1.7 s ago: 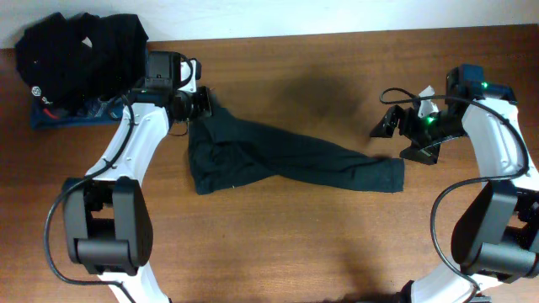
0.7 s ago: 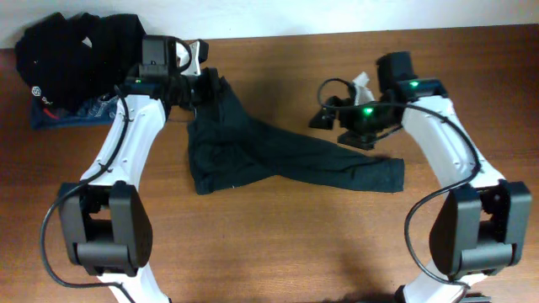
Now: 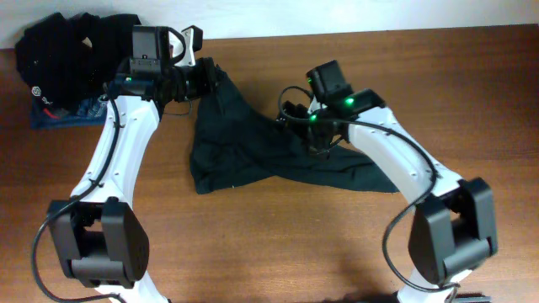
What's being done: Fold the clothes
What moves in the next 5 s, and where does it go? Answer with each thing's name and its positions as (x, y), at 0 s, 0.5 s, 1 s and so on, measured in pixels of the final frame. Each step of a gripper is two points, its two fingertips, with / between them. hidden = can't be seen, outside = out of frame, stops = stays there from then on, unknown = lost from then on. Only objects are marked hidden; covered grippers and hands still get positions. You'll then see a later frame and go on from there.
robot's left gripper: (224, 77)/(224, 77) (222, 79)/(222, 79) (221, 79)/(221, 79) (221, 79)/(221, 79) (221, 79)/(221, 79) (217, 80)/(217, 80) (210, 79)/(210, 79) stops
robot's right gripper: (271, 129)/(302, 149) (265, 124)/(290, 150) (270, 127)/(292, 155) (277, 126)/(298, 155) (303, 124)/(313, 139) (339, 126)/(348, 140) (352, 127)/(362, 139) (324, 112)/(337, 129) (323, 129)/(340, 148) (321, 123)/(336, 143) (305, 135)/(321, 156)

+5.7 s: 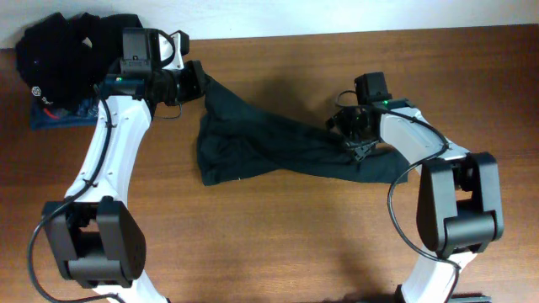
dark green garment: (277, 146) (277, 146) (277, 146) (277, 146) (277, 146) (277, 146) (277, 146) (277, 146) (287, 141) (291, 137) (291, 132)
robot's right gripper: (331, 128)/(347, 150) (351, 124)/(365, 144) (343, 122)/(357, 142) (336, 126)/(351, 146) (317, 125)/(337, 143) (321, 134)/(338, 155) (326, 127)/(342, 149) (332, 129)/(347, 154) (352, 126)/(363, 148) (369, 120)/(379, 143) (360, 106)/(373, 131)

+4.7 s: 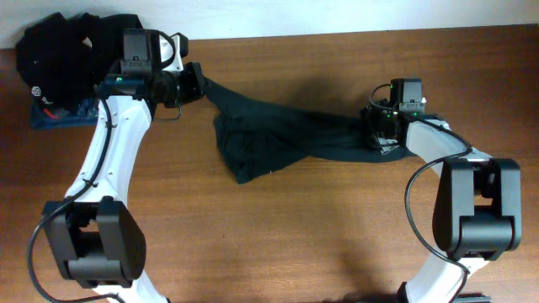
dark green garment: (292, 135) (291, 130) (290, 129) (290, 130) (290, 130) (290, 130) (291, 131) (291, 131) (296, 133) (302, 140) (305, 140)
robot's left gripper: (207, 84)/(207, 84) (203, 84)/(203, 84) (205, 99)/(207, 99) (204, 102)/(207, 102) (206, 110)/(210, 109) (243, 150)/(247, 150) (243, 172)/(245, 172) (237, 184)/(239, 184) (230, 184)/(233, 184) (230, 178)/(231, 178) (252, 164)/(254, 164)
robot's right gripper: (366, 114)/(378, 138) (359, 99)/(374, 123) (357, 91)/(374, 113) (361, 95)/(382, 115) (379, 110)/(405, 130) (409, 114)/(415, 118) (409, 118)/(409, 119) (407, 127)/(407, 128) (410, 146)/(410, 146) (414, 172)/(414, 172) (420, 168)/(420, 168)

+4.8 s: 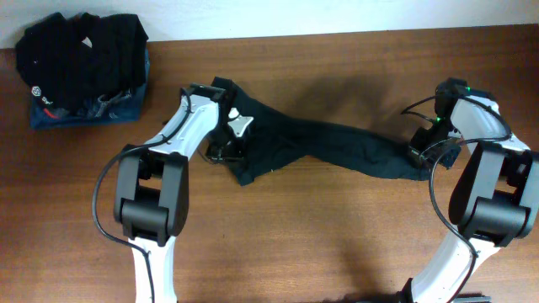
dark green garment: (303, 140) (307, 141) (290, 151) (280, 152) (280, 152) (280, 152) (285, 152) (296, 156) (297, 157) (294, 159) (293, 160)
robot's left gripper: (244, 168)/(246, 168) (240, 169)/(243, 169) (213, 179)/(216, 179) (204, 179)/(207, 179) (204, 179)/(207, 179) (204, 179)/(207, 179) (204, 179)/(207, 179) (204, 178)/(207, 179) (205, 178)/(208, 178) (206, 173)/(209, 174) (212, 146)/(217, 146)
robot's right gripper: (420, 168)/(420, 168) (420, 168)/(420, 168) (423, 162)/(423, 162) (369, 123)/(369, 123) (328, 143)/(328, 143) (329, 152)/(329, 152) (349, 151)/(349, 151) (375, 146)/(375, 146) (395, 142)/(404, 143) (406, 127)/(421, 129) (384, 136)/(399, 139)

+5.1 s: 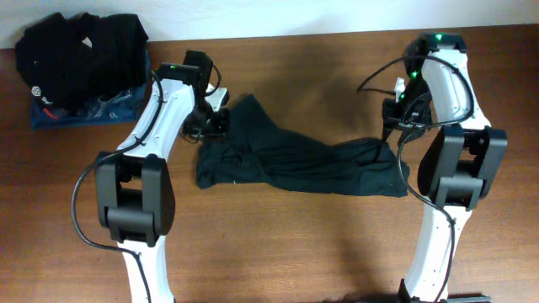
dark green garment: (293, 160) (293, 160) (298, 158) (309, 155) (314, 151) (319, 148) stops
robot's left gripper: (217, 142)/(222, 142) (248, 131)/(253, 132) (249, 142)/(254, 142) stops
robot's right gripper: (383, 141)/(398, 144) (374, 159)/(386, 161) (385, 155)/(385, 155) (404, 136)/(405, 136) (408, 111)/(410, 111) (411, 109)/(436, 108) (389, 98)/(425, 105) (406, 85)/(428, 108) (414, 81)/(424, 111) (425, 86)/(430, 117) (418, 102)/(424, 130)

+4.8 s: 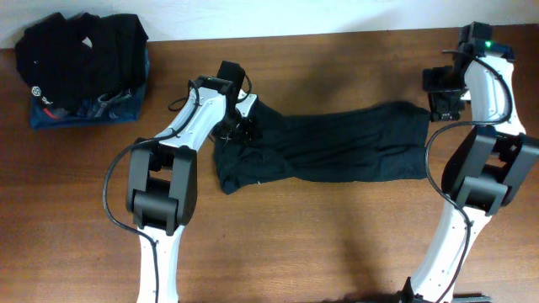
robot's left gripper: (246, 141)/(250, 142) (246, 142)/(250, 143) (246, 142)/(251, 143) (246, 142)/(251, 143) (246, 142)/(250, 143) (245, 142)/(250, 143) (245, 142)/(250, 143) (245, 143)/(249, 143) (261, 132)/(266, 132) (280, 138)/(287, 139) (281, 151)/(287, 152)
robot's right gripper: (425, 91)/(430, 121) (419, 107)/(423, 123) (420, 115)/(421, 117) (418, 118)/(419, 118) (420, 127)/(420, 127) (437, 125)/(437, 125) (449, 131)/(449, 131) (441, 142)/(448, 146) (414, 127)/(435, 140) (392, 122)/(405, 127) (365, 123)/(365, 123)

